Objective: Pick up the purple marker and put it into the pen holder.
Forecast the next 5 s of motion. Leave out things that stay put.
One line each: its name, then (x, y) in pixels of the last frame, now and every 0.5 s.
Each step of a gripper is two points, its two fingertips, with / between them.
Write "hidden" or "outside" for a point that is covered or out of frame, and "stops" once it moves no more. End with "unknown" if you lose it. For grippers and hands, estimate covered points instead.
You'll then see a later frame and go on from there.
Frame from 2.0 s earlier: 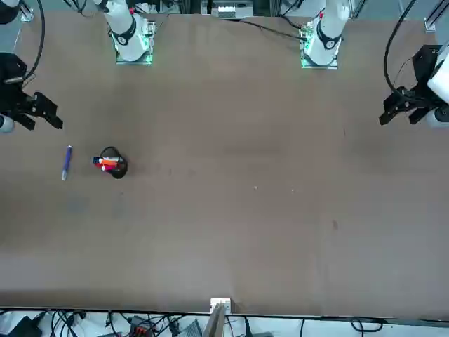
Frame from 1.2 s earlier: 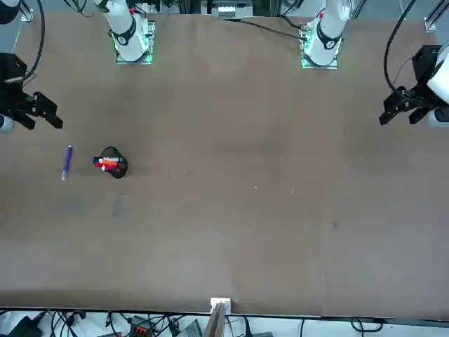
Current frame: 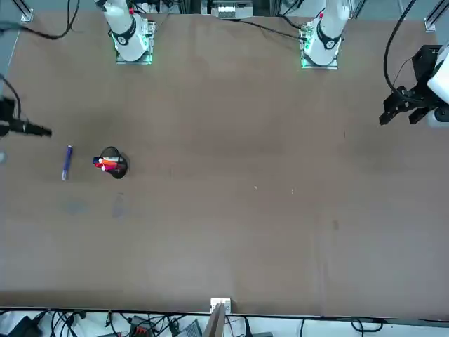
purple marker: (67, 163) (67, 163) (67, 163) (67, 163) (67, 163) (67, 163) (67, 163) (68, 163) (62, 162) (52, 147) (72, 154)
left gripper: (51, 133)/(44, 133) (64, 164)/(56, 164) (68, 174)/(60, 173) (69, 176)/(61, 174) (71, 176)/(61, 175) (74, 177)/(62, 175) (72, 177)/(62, 175) (70, 176)/(62, 175) (62, 176)/(56, 175) (51, 164)/(45, 165) (69, 167)/(61, 173)

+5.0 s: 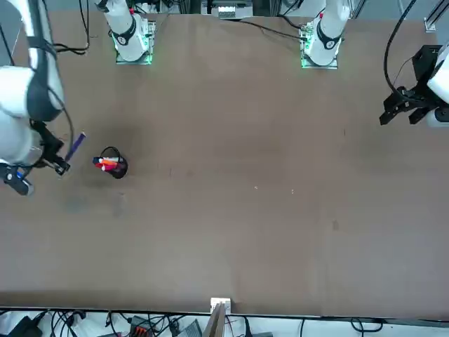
left gripper: (69, 167)/(61, 173) (70, 164)/(64, 172) (72, 161)/(67, 170) (81, 157)/(78, 166) (89, 153)/(87, 160) (90, 147)/(88, 154) (89, 141)/(87, 148) (93, 132)/(86, 150) (94, 130)/(85, 155) (92, 140)/(86, 165) (89, 147)/(86, 171)

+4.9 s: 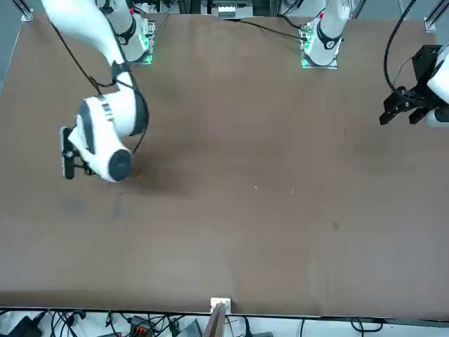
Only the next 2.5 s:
left gripper: (90, 147)/(88, 173) (86, 147)/(80, 167) (81, 147)/(73, 160) (78, 141)/(64, 150) (75, 130)/(52, 135) (72, 122)/(44, 124)

